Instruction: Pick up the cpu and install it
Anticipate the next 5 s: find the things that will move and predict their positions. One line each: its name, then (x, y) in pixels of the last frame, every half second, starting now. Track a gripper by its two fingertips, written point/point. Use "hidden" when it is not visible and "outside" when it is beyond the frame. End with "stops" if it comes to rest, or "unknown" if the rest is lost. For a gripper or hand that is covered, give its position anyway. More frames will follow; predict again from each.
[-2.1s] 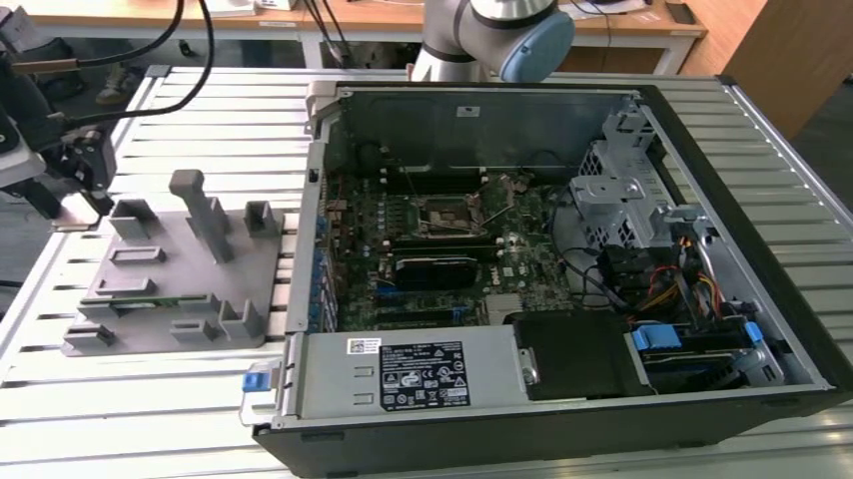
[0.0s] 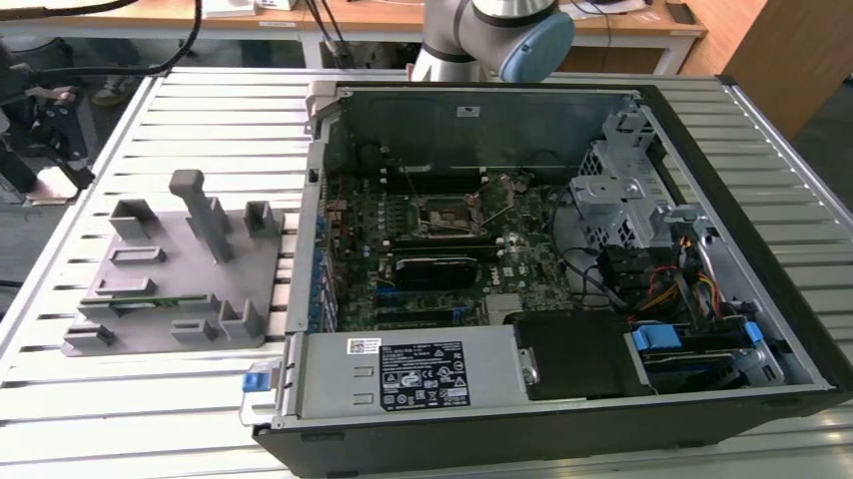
square silver CPU: (51, 188) (42, 178) (35, 169) (28, 160) (22, 151) (16, 144) (21, 142) (36, 142) (57, 142) (80, 143) (99, 144)
gripper: (86, 192)/(38, 194) (79, 183)/(30, 185) (72, 174)/(22, 176) (66, 166)/(15, 168) (60, 157)/(7, 159) (55, 150)/(2, 152) (58, 149)/(5, 151) (79, 149)/(26, 151) (100, 149)/(48, 151) (120, 150)/(68, 152) (139, 150)/(88, 152)

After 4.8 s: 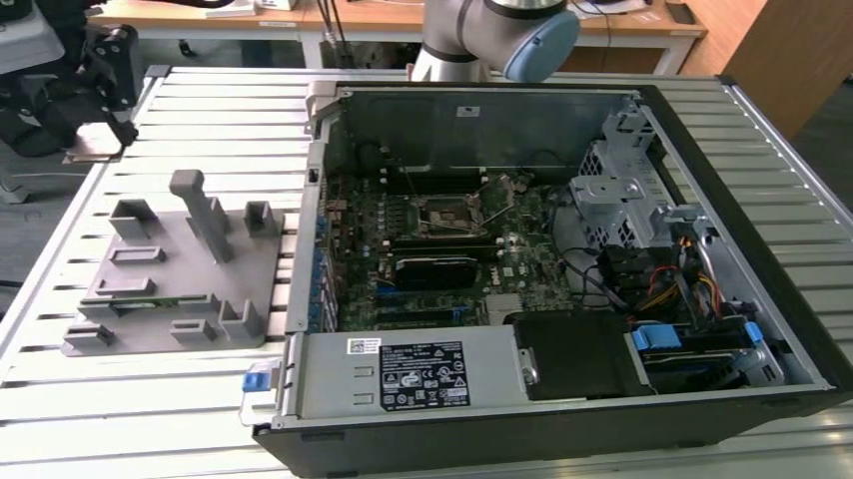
square silver CPU: (93, 144) (107, 144) (120, 144) (133, 145) (147, 145) (159, 144) (172, 144) (185, 144) (198, 144) (211, 143) (224, 142)
gripper: (133, 150)/(82, 152) (147, 150)/(95, 152) (159, 150)/(109, 152) (169, 149)/(118, 151) (181, 149)/(130, 151) (193, 149)/(143, 151) (205, 149)/(156, 151) (218, 148)/(169, 151) (231, 148)/(182, 150) (244, 148)/(195, 150) (257, 148)/(208, 150)

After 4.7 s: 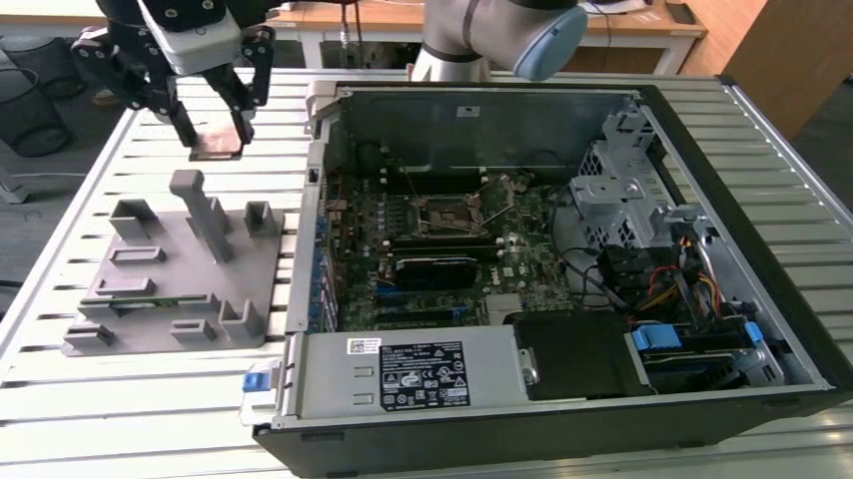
square silver CPU: (216, 142) (229, 142) (243, 141) (256, 140) (269, 140) (282, 140) (294, 140) (306, 140) (319, 139) (331, 138) (343, 138)
gripper: (249, 148)/(200, 150) (262, 147)/(214, 149) (275, 147)/(227, 149) (288, 147)/(240, 149) (300, 146)/(253, 148) (312, 146)/(266, 148) (324, 146)/(278, 148) (336, 145)/(290, 148) (348, 145)/(302, 147) (359, 145)/(313, 147) (370, 145)/(325, 147)

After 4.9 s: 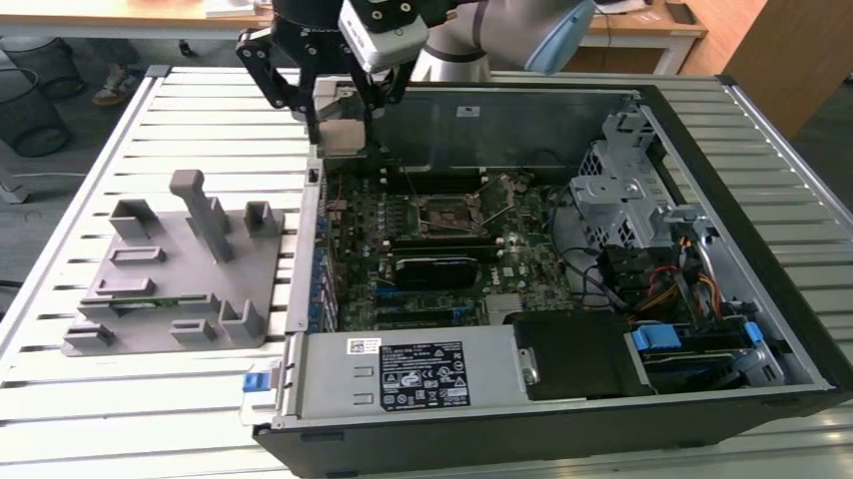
square silver CPU: (341, 138) (352, 137) (362, 136) (372, 135) (379, 130) (385, 126) (391, 122) (399, 119) (410, 117) (421, 115) (432, 113)
gripper: (368, 145)/(323, 147) (379, 144)/(334, 146) (390, 144)/(345, 146) (396, 140)/(352, 142) (402, 135)/(359, 137) (408, 131)/(365, 133) (413, 127)/(371, 128) (422, 124)/(380, 126) (432, 122)/(391, 123) (442, 121)/(401, 122) (453, 120)/(412, 121)

